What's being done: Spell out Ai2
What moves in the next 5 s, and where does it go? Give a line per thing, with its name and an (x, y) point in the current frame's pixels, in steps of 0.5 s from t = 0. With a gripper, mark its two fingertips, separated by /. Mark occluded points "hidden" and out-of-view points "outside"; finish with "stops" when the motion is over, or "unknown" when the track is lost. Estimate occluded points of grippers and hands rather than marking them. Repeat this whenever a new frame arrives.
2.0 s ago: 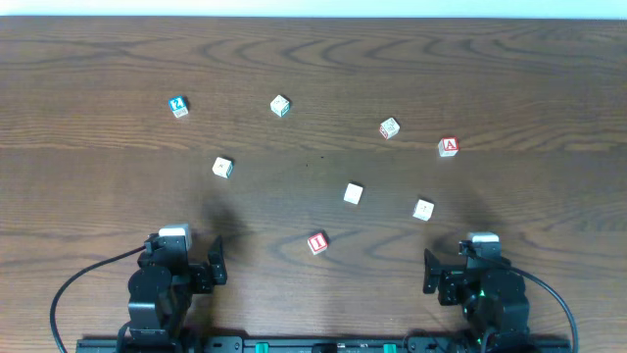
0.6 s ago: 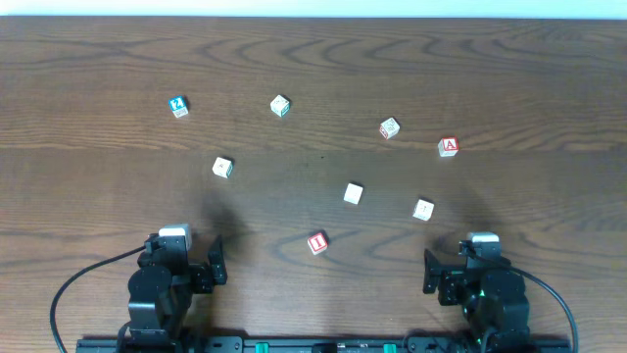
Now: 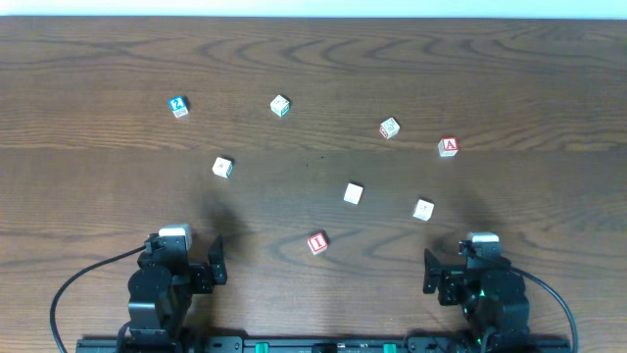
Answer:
robot's right gripper: (428, 252)/(477, 249) (402, 234)/(427, 238) (362, 250)/(386, 245) (310, 256)/(349, 239) (305, 257)/(340, 237) (305, 256)/(335, 238) (311, 248)/(325, 240) (295, 192)/(306, 187) (311, 154)/(322, 153) (310, 158)/(322, 158) (318, 157)/(329, 157)

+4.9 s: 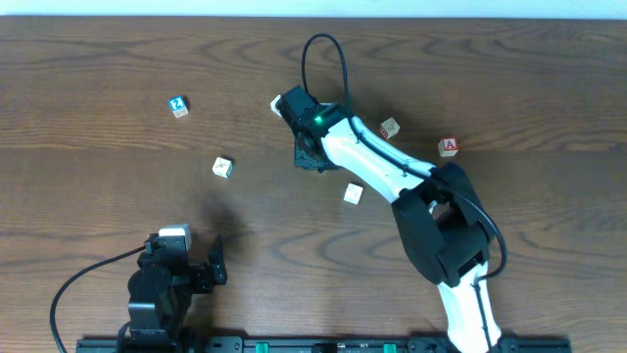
robot's right gripper: (316, 158)/(327, 158) (321, 154)/(331, 154) (316, 157)/(335, 157) (302, 141)/(347, 140) (430, 68)/(493, 72) (448, 127)/(497, 135) (435, 147)/(478, 147) (431, 155)/(465, 151) (439, 150)/(458, 148) (441, 149)/(455, 148) (433, 101)/(445, 101)

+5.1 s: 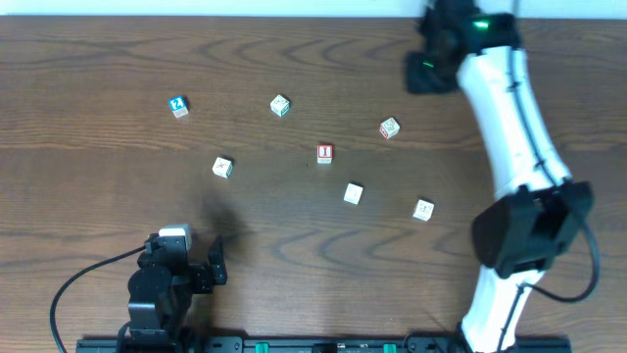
robot's right gripper: (405, 81)/(418, 80) (269, 140)/(281, 138) (288, 150)/(299, 149) (299, 155)/(310, 153) (295, 156)/(306, 154) (288, 160)/(299, 159) (291, 159)/(302, 158) (297, 155)/(307, 155) (293, 155)/(311, 154) (287, 140)/(308, 139) (305, 88)/(331, 87)

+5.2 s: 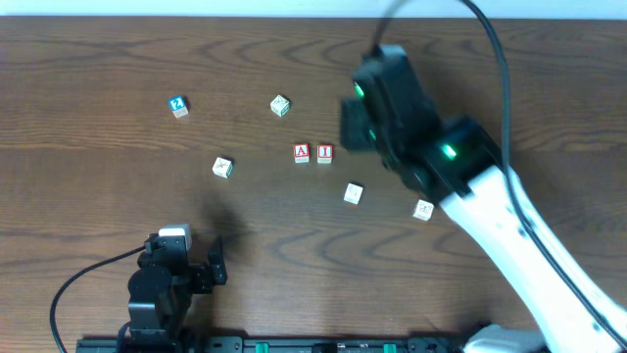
robot's left gripper: (172, 237)/(219, 238) (171, 237)/(218, 237) (200, 217)/(237, 220) (165, 147)/(215, 146) (123, 77)/(169, 68) (154, 103)/(192, 92) (159, 102)/(198, 86) (162, 110)/(194, 93) (168, 110)/(187, 99) (168, 111)/(183, 102) (170, 109)/(180, 104)
robot's right gripper: (346, 118)/(383, 117) (374, 188)/(434, 181) (369, 194)/(427, 186) (366, 164)/(426, 155) (375, 158)/(437, 151) (392, 155)/(454, 152) stops

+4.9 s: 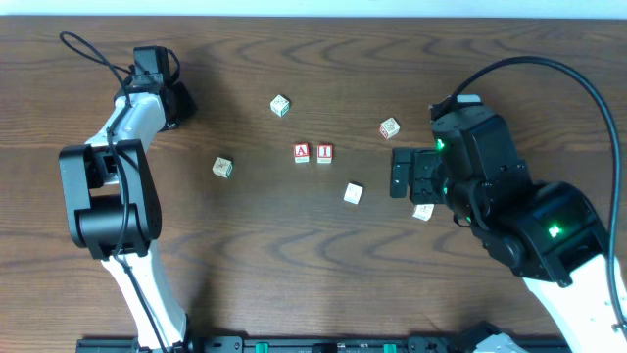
robot's left gripper: (170, 110)/(181, 104) (174, 108)/(184, 104) (296, 103)/(307, 104) (359, 133)/(370, 135) (350, 148)/(361, 149) (347, 153)/(358, 153) (345, 154)/(356, 154) (343, 152)/(359, 152) (343, 147)/(360, 147) (340, 137)/(358, 137) (340, 120)/(363, 123)
robot's right gripper: (394, 158)/(456, 156) (400, 156)/(463, 154) (500, 145)/(574, 161) (506, 157)/(580, 172) (503, 157)/(577, 172) (502, 157)/(576, 171) (503, 157)/(576, 171) (503, 157)/(576, 171) (503, 157)/(576, 171) (502, 156)/(576, 171) (497, 150)/(568, 164)

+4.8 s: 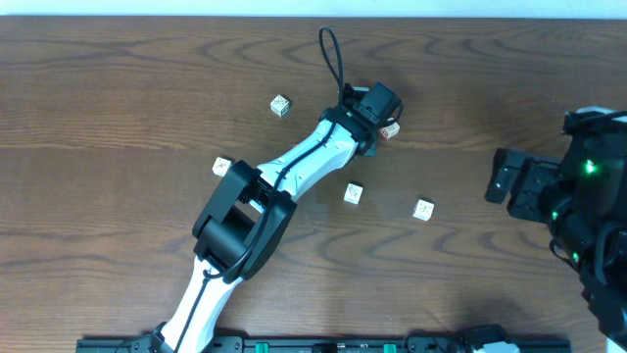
robot's left gripper: (340, 133)/(361, 135) (282, 80)/(303, 80) (195, 110)/(224, 105) (262, 140)/(263, 139) (275, 143)/(276, 142) (287, 149)/(288, 148) (289, 149)/(289, 148) (293, 147)/(293, 147) (294, 147)/(294, 147) (296, 148)/(296, 148) (300, 149)/(301, 149)
robot's right gripper: (498, 153)/(571, 167) (462, 133)/(525, 140) (466, 135)/(520, 144) (386, 146)/(386, 146) (365, 143)/(365, 143) (360, 150)/(360, 150) (360, 150)/(360, 150) (358, 147)/(358, 147) (355, 149)/(355, 149) stops

